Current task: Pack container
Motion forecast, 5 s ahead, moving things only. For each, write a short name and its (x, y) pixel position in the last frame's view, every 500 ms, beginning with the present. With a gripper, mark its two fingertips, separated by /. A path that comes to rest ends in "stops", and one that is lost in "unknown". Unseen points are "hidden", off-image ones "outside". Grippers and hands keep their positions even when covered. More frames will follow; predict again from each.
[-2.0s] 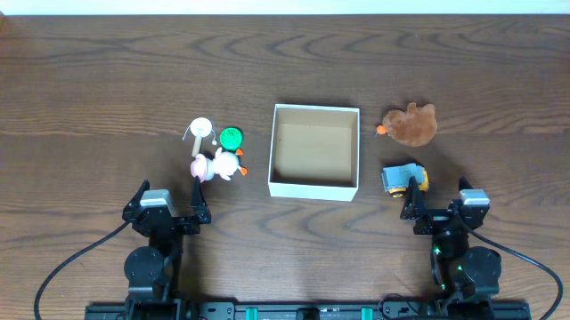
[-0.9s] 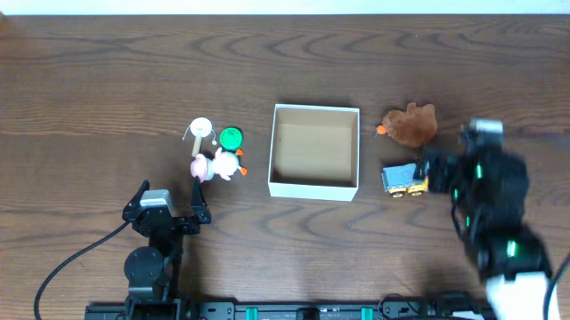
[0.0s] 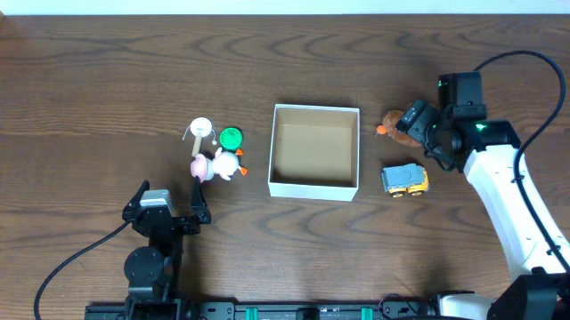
blue and yellow toy truck: (405, 180) (400, 180) (397, 181) (391, 181) (387, 180) (387, 180) (387, 180) (387, 179) (387, 178) (385, 178) (390, 170)
right gripper: (406, 124)/(435, 155) (400, 148)/(426, 181) (397, 156)/(420, 191) (396, 156)/(418, 196) (397, 151)/(418, 196) (383, 156)/(402, 201) (380, 160)/(401, 201) (381, 161)/(403, 194) (383, 162)/(405, 188) (385, 163)/(403, 182) (384, 159)/(405, 167)

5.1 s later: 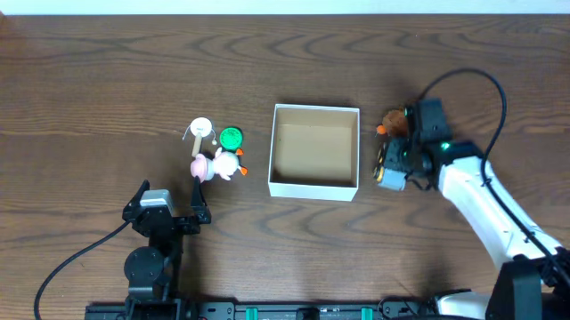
blue and yellow toy truck: (392, 168) (376, 125) (349, 136) (327, 148) (321, 163) (319, 168) (331, 165) (330, 172) stops
right gripper: (384, 158)/(405, 164) (366, 124)/(389, 116) (344, 142)/(359, 125) (325, 159)/(333, 137) (319, 174)/(326, 152) (317, 178)/(324, 157) (327, 175)/(334, 155) (329, 181)/(335, 161) (329, 187)/(335, 166) (326, 190)/(336, 160) (334, 136)/(356, 113)

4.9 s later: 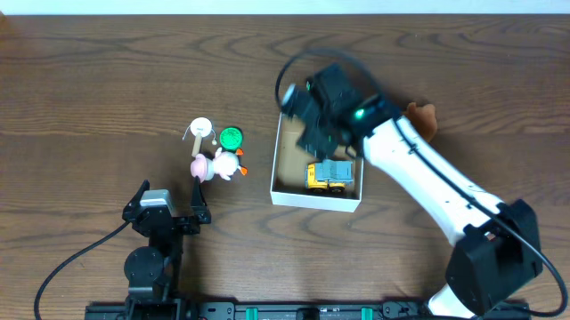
brown plush animal: (410, 125) (410, 125) (410, 125) (406, 126) (401, 104) (375, 109) (341, 135) (337, 134) (330, 145) stops
right gripper: (313, 149)/(332, 120) (414, 84)/(452, 84) (413, 96)/(444, 120) (409, 106)/(431, 123) (402, 92)/(421, 99) (375, 107)/(386, 99) (344, 144)/(341, 120) (339, 142)/(334, 120) (332, 150)/(327, 129) (319, 133)/(317, 96) (398, 102)/(428, 89)

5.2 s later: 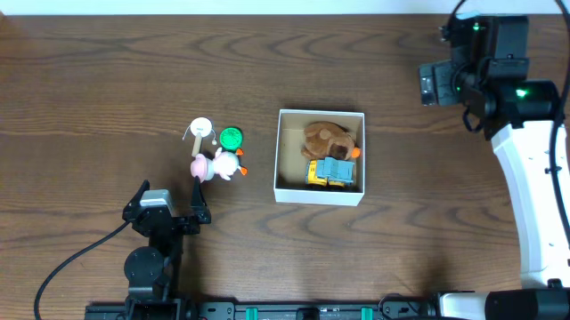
pink and white toy duck: (217, 165) (217, 165) (217, 165) (217, 165) (217, 165) (217, 166) (224, 164) (259, 150) (298, 149) hidden hidden
left gripper: (146, 181)/(197, 178) (144, 181)/(195, 177) (120, 163)/(189, 160) (176, 142)/(224, 148) (192, 150)/(225, 166) (198, 154)/(217, 174) (210, 158)/(220, 172) (243, 147)/(253, 163) (282, 147)/(296, 162) (289, 157)/(306, 168) (279, 160)/(302, 172)

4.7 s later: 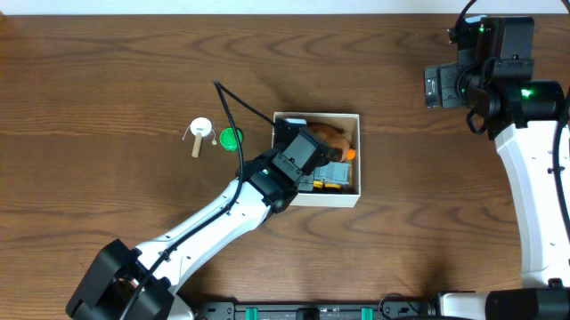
green round toy: (231, 138) (231, 138) (231, 138) hidden hidden hidden hidden hidden hidden hidden (289, 161)
left gripper: (281, 161)/(300, 171) (271, 160)/(296, 173) (234, 160)/(265, 175) (207, 134)/(240, 138) (216, 137)/(248, 142) (217, 137)/(246, 142) (219, 135)/(241, 140) (224, 131)/(247, 136) (263, 151)/(285, 160) (266, 150)/(290, 160) (215, 131)/(246, 139)

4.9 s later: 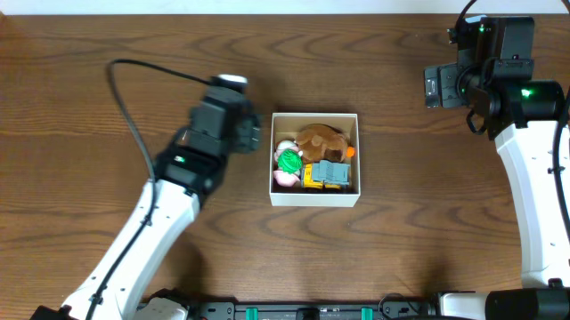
white rattle drum with wooden handle: hidden hidden hidden (199, 134) (200, 134) (195, 119) (234, 110) (284, 114) (291, 128) hidden (286, 142)
left gripper: (217, 130)/(248, 139) (204, 134)/(234, 140) (191, 138)/(219, 141) (184, 141)/(209, 142) (191, 143)/(204, 143) (188, 131)/(195, 132) (225, 128)/(233, 130) (275, 134)/(282, 137) (282, 143)/(289, 146) (277, 143)/(289, 148) (200, 132)/(219, 132)

